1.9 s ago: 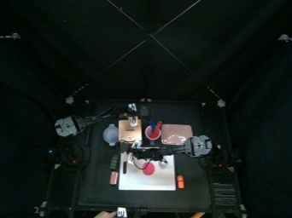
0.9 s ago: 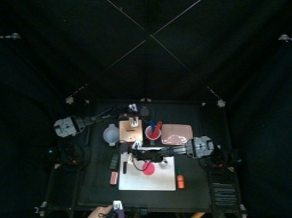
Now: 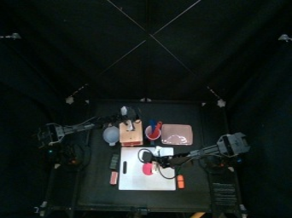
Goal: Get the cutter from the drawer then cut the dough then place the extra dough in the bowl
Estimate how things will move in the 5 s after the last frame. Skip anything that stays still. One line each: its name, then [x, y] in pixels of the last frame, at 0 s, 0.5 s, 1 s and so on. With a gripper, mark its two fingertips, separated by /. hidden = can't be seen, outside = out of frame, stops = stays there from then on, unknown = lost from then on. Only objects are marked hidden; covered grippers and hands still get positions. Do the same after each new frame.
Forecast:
round metal cutter: hidden [163, 162] [163, 162] [163, 162] [160, 163] [150, 167] stops
left gripper: [137, 123]/[136, 120] [140, 135]/[140, 136] [136, 147]/[136, 148] [136, 147]/[136, 148] [132, 147]/[132, 148] [130, 146]/[130, 147] [130, 146]/[130, 147] [130, 146]/[130, 147] [130, 146]/[130, 147] [130, 147]/[130, 148] [134, 153]/[134, 154]
right gripper: [151, 158]/[150, 161] [160, 157]/[159, 162] [162, 159]/[161, 164] [162, 160]/[162, 166] [160, 160]/[159, 167] [150, 164]/[149, 171] [150, 165]/[149, 171] [149, 165]/[148, 171] [148, 165]/[148, 172] [147, 164]/[146, 172] [149, 162]/[147, 170]

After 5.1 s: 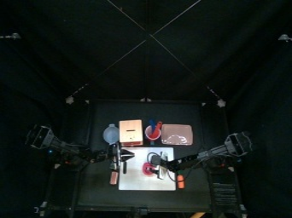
left gripper: [135, 154]/[135, 156] [141, 162]/[141, 169] [143, 161]/[142, 170] [143, 160]/[143, 169] [144, 159]/[143, 169] [144, 159]/[143, 169] [143, 159]/[143, 168] [145, 162]/[144, 171] [147, 164]/[146, 173] [148, 165]/[147, 173] [146, 167]/[146, 170]
right gripper: [149, 162]/[147, 169] [156, 161]/[155, 170] [155, 162]/[153, 171] [161, 162]/[160, 169] [168, 162]/[166, 168] [163, 164]/[162, 171] [155, 166]/[155, 175] [154, 165]/[154, 174] [152, 165]/[152, 174] [151, 166]/[151, 173] [151, 167]/[151, 170]

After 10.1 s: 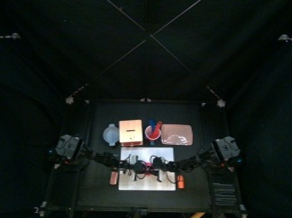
left gripper: [146, 167]/[145, 169] [145, 168]/[145, 170] [145, 169]/[144, 171] [142, 169]/[142, 171] [143, 169]/[142, 173] [144, 167]/[142, 175] [142, 167]/[140, 174] stops

